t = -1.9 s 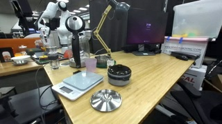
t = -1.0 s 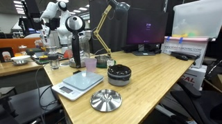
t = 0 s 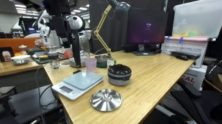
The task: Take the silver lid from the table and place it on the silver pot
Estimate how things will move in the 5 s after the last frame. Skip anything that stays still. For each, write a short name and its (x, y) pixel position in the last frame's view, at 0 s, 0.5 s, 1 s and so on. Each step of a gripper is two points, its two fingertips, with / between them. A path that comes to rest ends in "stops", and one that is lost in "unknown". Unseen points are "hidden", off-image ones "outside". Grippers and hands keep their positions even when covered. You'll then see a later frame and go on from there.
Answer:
gripper: (67, 47)/(70, 44) (75, 55)/(82, 50) (75, 55)/(85, 50) (81, 67)/(99, 60) (81, 69)/(99, 62) (80, 71)/(100, 65) (85, 81)/(109, 78) (91, 89)/(114, 86) (91, 93)/(114, 91) (89, 95)/(112, 94) (90, 97)/(112, 96)

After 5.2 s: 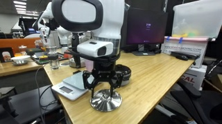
silver lid: (106, 100) (107, 100) (108, 100) (110, 95) (114, 79) (112, 65) (110, 62) (110, 61) (110, 58) (111, 55) (110, 53)
gripper: (93, 97)/(110, 96) (100, 98)/(105, 98) (103, 98)/(104, 98) (111, 93)/(112, 93) (114, 78)/(115, 78) (111, 62)/(111, 62) (110, 61)/(111, 61) (108, 60)/(109, 59) (109, 58)/(110, 58) (111, 54)/(112, 54) (107, 51)/(107, 51)

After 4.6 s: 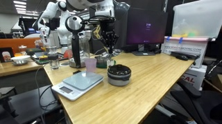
silver lid: (111, 54) (109, 53) (108, 52) (106, 52) (104, 51) (104, 51) (103, 52) (102, 53) (102, 54) stops
gripper: (111, 53)/(111, 53) (106, 51)/(107, 51) (107, 51)/(107, 51) (106, 51)/(106, 51) (104, 50)/(104, 50) (105, 50)/(105, 50) (102, 51)/(103, 51) (100, 52)/(100, 52) (102, 54)/(102, 54) (102, 56)/(102, 56) (102, 56)/(102, 56)

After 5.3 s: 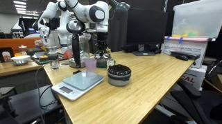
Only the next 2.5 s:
gripper: (101, 56)/(102, 56) (101, 56)/(101, 56) (99, 56)/(103, 55) (99, 48)/(106, 46) (102, 38)/(110, 35) (101, 37)/(109, 34)

